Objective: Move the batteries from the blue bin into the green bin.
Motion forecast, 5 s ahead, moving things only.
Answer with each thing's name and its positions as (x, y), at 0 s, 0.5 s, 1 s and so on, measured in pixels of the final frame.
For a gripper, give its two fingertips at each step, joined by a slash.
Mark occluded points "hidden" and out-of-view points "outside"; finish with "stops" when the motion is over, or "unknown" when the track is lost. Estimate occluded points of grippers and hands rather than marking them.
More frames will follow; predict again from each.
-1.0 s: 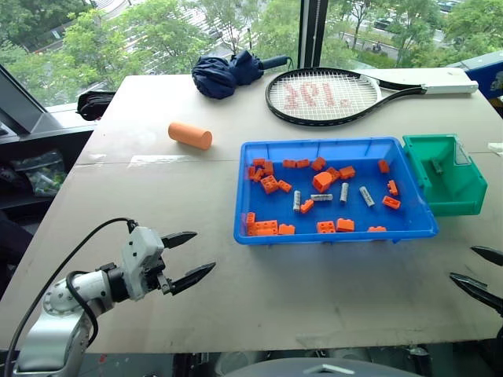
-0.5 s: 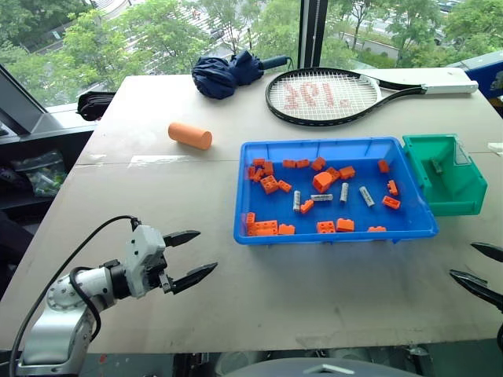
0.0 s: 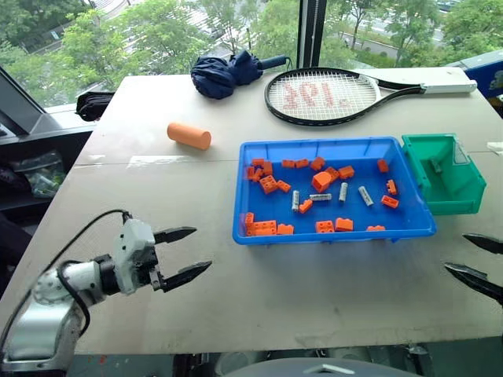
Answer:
grey battery: (365, 196) (365, 196) (369, 190) (372, 185) (430, 154) (430, 172) hidden hidden (442, 180) (440, 178) hidden
grey battery: (343, 192) (343, 192) (343, 192) (344, 192) (341, 191) (336, 190) (354, 178) (380, 157) (406, 137) (431, 155) (431, 162)
left gripper: (197, 229)/(212, 262) (215, 167)/(224, 211) (226, 161)/(231, 207) (236, 154)/(239, 203) (264, 136)/(270, 183) (250, 151)/(257, 194) (245, 152)/(252, 194) (253, 142)/(260, 186) (260, 132)/(267, 177) (263, 130)/(270, 175) (243, 155)/(248, 198)
right gripper: (462, 235)/(444, 265) (391, 169)/(369, 197) (382, 174)/(368, 192) (374, 178)/(366, 187) (427, 150)/(422, 156) (401, 142)/(385, 153) (381, 145)/(362, 160) (395, 138)/(382, 150) (409, 131)/(402, 140) (449, 138)/(430, 146) (373, 162)/(351, 183)

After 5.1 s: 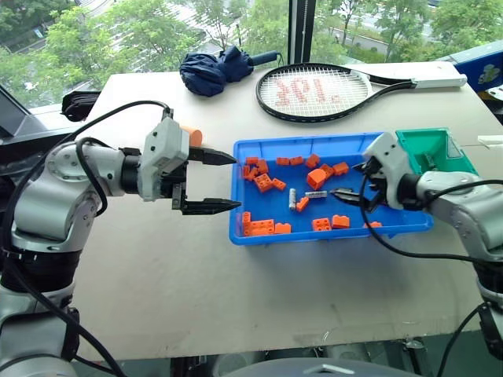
grey battery: (316, 195) (316, 195) (361, 177) (417, 155) (435, 161) (425, 172) (425, 172) (426, 172) hidden (428, 174) (430, 174)
grey battery: (292, 199) (292, 199) (292, 199) (292, 199) (291, 198) (290, 198) (288, 199) (293, 200) (339, 164) (401, 154) (427, 169)
left gripper: (237, 161)/(242, 203) (235, 175)/(237, 218) (256, 158)/(260, 201) (283, 138)/(289, 181) (282, 135)/(289, 177) (243, 158)/(249, 198) (225, 170)/(230, 209) (225, 168)/(231, 207) (248, 142)/(255, 184) (286, 118)/(293, 163) (278, 130)/(287, 171)
right gripper: (351, 167)/(329, 192) (325, 181)/(312, 207) (364, 169)/(355, 186) (418, 151)/(411, 161) (441, 141)/(426, 151) (354, 158)/(331, 174) (290, 185)/(273, 203) (290, 193)/(281, 205) (339, 161)/(333, 169) (413, 148)/(399, 158) (445, 156)/(416, 172)

